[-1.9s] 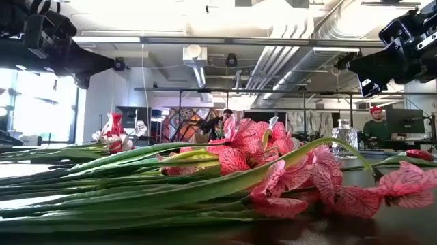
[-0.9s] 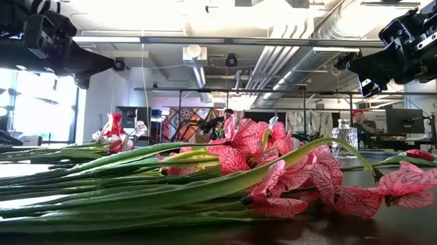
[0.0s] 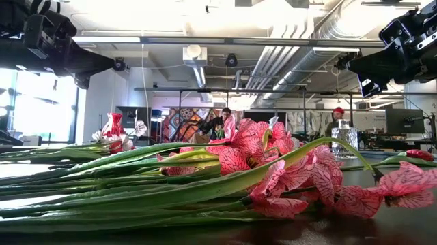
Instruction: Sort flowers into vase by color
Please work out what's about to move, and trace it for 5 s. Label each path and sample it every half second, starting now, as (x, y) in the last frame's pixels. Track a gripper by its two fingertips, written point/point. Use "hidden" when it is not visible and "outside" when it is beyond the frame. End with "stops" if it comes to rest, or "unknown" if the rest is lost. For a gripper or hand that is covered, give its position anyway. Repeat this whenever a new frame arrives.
red tulip: (399, 161) (399, 161) (399, 161) (399, 161) (399, 161) (399, 161) (399, 161) (399, 161) (390, 158) (330, 96) (320, 48)
left gripper: (115, 63)/(115, 61) (115, 63)/(115, 61) (115, 63)/(115, 61) (117, 57)/(117, 55) (118, 50)/(118, 48) (130, 51)/(130, 48) (138, 74)/(138, 66) (136, 89)/(137, 80) (133, 97)/(135, 87) (132, 99)/(136, 89) (133, 94)/(139, 85)
right gripper: (346, 65)/(347, 67) (346, 65)/(347, 67) (344, 63)/(345, 65) (336, 59)/(338, 63) (328, 55)/(331, 60) (362, 80)/(365, 80) (371, 114)/(393, 112) (363, 156)/(393, 158) (373, 165)/(385, 166) (323, 108)/(330, 107) (316, 47)/(320, 47)

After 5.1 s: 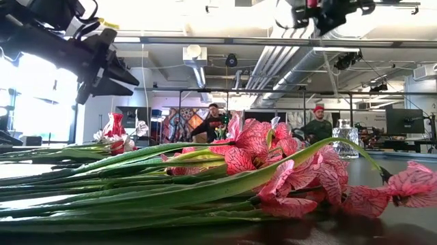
red tulip: (322, 39) (345, 45) (339, 61) (336, 59) (334, 58) (332, 62) (330, 69) (330, 78) (330, 84) stops
left gripper: (133, 93)/(139, 84) (133, 91)/(140, 81) (135, 91)/(141, 80) (135, 98)/(142, 88) (135, 102)/(143, 93) (135, 103)/(143, 94) (137, 103)/(144, 94) (146, 105)/(152, 94) (174, 110)/(180, 100) (229, 120)/(238, 112) (234, 139)/(249, 133)
right gripper: (318, 35)/(321, 36) (345, 48)/(349, 48) (337, 65)/(342, 65) (334, 58)/(339, 58) (332, 56)/(337, 56) (330, 60)/(335, 60) (330, 69)/(337, 69) (334, 84)/(349, 85) (328, 90)/(348, 91) (309, 79)/(328, 84) (310, 77)/(329, 83)

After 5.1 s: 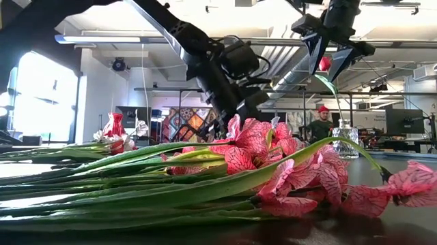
red tulip: hidden hidden (229, 82) (242, 29) (247, 21) (286, 30) (307, 40) (323, 49) (330, 59) (326, 69) (324, 74)
left gripper: (235, 143)/(251, 137) (241, 123)/(248, 120) (243, 83)/(247, 80) (248, 17)/(250, 14) (250, 4)/(252, 0) (249, 19)/(253, 7) (247, 27)/(252, 15) (245, 33)/(251, 22) (244, 37)/(250, 27) (240, 42)/(247, 32) (230, 55)/(237, 46)
right gripper: (311, 77)/(330, 83) (298, 64)/(314, 75) (278, 44)/(288, 63) (255, 14)/(260, 29) (249, 9)/(252, 14) (280, 29)/(282, 32) (302, 41)/(305, 42) (320, 49)/(324, 50) (329, 58)/(333, 58) (327, 67)/(334, 67) (332, 74)/(349, 72)

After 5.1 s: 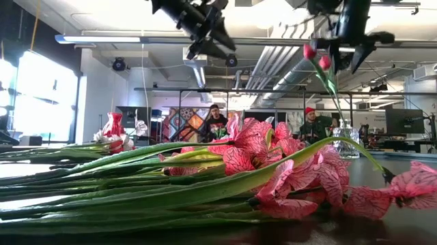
red tulip: (68, 154) (68, 154) (68, 154) (68, 154) (68, 154) (69, 153) (78, 140) (136, 66) (202, 14) (227, 10) (245, 13)
left gripper: (227, 58)/(236, 49) (174, 75)/(180, 69) (94, 103)/(102, 95) (49, 135)/(53, 128) (40, 158)/(37, 154) (41, 164)/(43, 161) (46, 145)/(49, 144) (131, 62)/(133, 59) (200, 6)/(201, 5) (222, 0)/(222, 0) (227, 8)/(228, 3)
right gripper: (333, 75)/(352, 73) (324, 43)/(340, 47) (309, 37)/(324, 43) (300, 42)/(315, 48) (296, 43)/(311, 49) (295, 42)/(309, 48) (287, 30)/(299, 41) (276, 5)/(283, 16) outside (231, 0)/(236, 0) (243, 4)/(247, 5)

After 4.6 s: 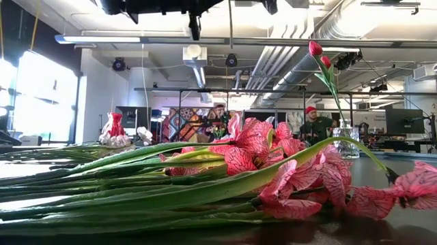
red tulip: (230, 10) (249, 14) (268, 17) (296, 27) (324, 37) (346, 47) (339, 57) (339, 68) (338, 74) (335, 74) (331, 74)
left gripper: (226, 0)/(226, 0) (228, 10)/(228, 4) (229, 20)/(230, 8) (228, 25)/(229, 13) (227, 30)/(228, 17) (226, 34)/(227, 21) (224, 37)/(226, 25) (217, 53)/(220, 41) (186, 76)/(189, 66) (117, 111)/(122, 105) (48, 147)/(56, 143)
right gripper: (231, 0)/(236, 0) (246, 5)/(250, 7) (262, 10)/(265, 14) (291, 20)/(295, 23) (321, 31)/(324, 32) (343, 41)/(347, 41) (336, 50)/(340, 50) (333, 44)/(344, 45) (331, 39)/(346, 42) outside outside

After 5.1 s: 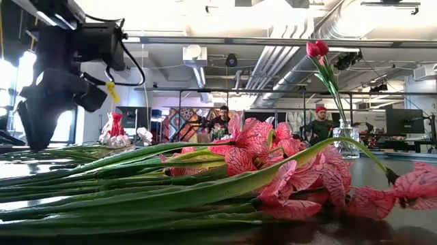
white flower bunch: (94, 147) (103, 140) (113, 117) (126, 82) (138, 48) (122, 48) (119, 69) (116, 78) (113, 86) stops
left gripper: (34, 154)/(42, 151) (56, 147)/(61, 145) (82, 125)/(86, 123) (110, 95)/(113, 92) (139, 64)/(141, 60) (122, 62)/(124, 58) (118, 84)/(121, 80) (115, 83)/(123, 77) (111, 82)/(125, 73) (111, 79)/(121, 70) (117, 82)/(120, 69)

